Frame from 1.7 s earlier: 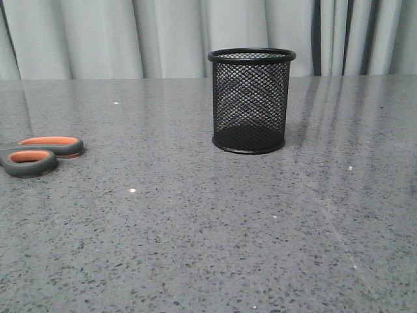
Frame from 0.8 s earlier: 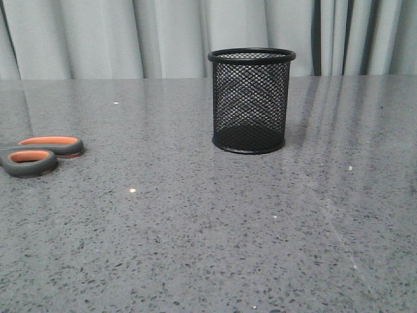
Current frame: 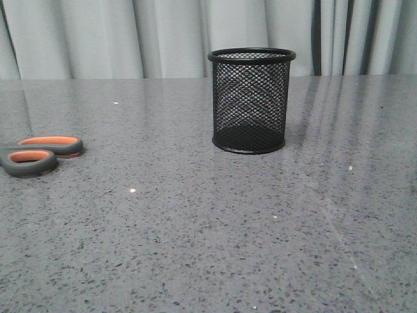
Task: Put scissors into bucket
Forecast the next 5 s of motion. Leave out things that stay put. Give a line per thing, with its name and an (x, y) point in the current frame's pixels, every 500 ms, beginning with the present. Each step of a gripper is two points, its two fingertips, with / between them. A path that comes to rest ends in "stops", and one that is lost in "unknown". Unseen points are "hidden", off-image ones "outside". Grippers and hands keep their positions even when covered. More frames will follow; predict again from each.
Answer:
grey and orange scissors: (31, 155) (31, 155) (31, 155) (31, 155) (31, 155) (31, 155) (31, 155) (31, 155) (31, 155) (35, 152) (43, 114)
robot's left gripper: outside outside outside outside outside outside outside outside outside outside (6, 106)/outside

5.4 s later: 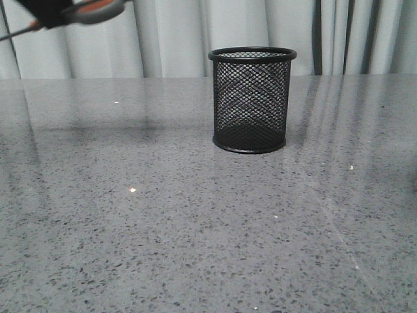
grey and orange scissors: (65, 16) hidden hidden hidden hidden hidden (235, 2) (276, 10) (269, 33) (274, 42) (280, 46)
robot's left gripper: (54, 13)/(47, 21) outside outside outside outside outside outside stops

